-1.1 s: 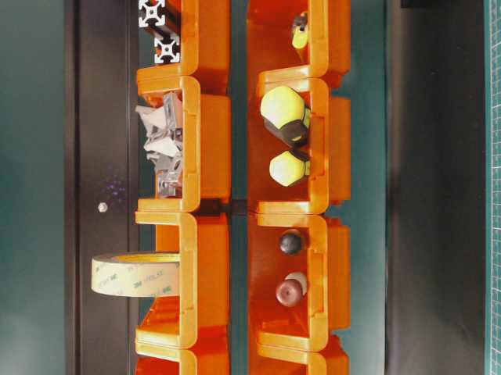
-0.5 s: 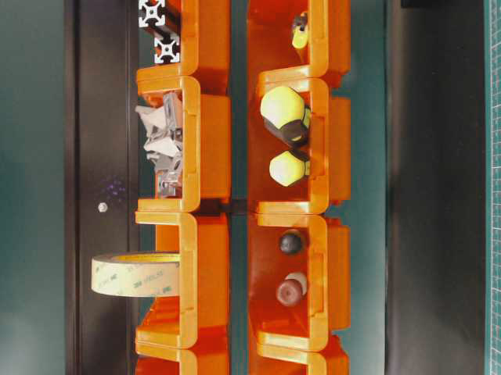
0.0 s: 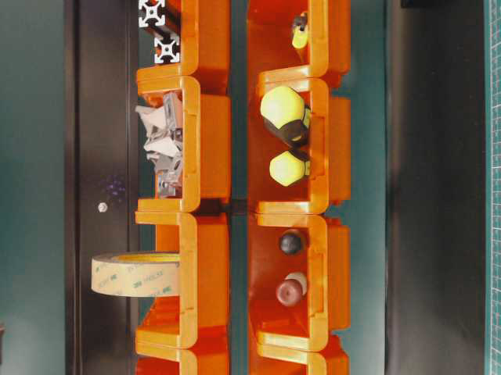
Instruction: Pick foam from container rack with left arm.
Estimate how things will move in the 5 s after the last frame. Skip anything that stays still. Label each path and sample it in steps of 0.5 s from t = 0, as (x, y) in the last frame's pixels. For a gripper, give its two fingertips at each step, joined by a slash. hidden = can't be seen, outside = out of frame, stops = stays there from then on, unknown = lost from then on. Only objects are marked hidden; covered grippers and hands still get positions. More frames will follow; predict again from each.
roll of beige 3M foam tape: (147, 274) (147, 274) (147, 274) (146, 274) (70, 252) (53, 240) (243, 264) (368, 278) (406, 281) hidden hidden
black robot gripper: (2, 327)/(67, 373) (5, 295)/(81, 330) (72, 254)/(136, 292) (83, 228)/(139, 273) outside outside outside (427, 337)/(387, 311) (464, 328)/(423, 305) (492, 344)/(436, 298) (381, 370)/(344, 316)

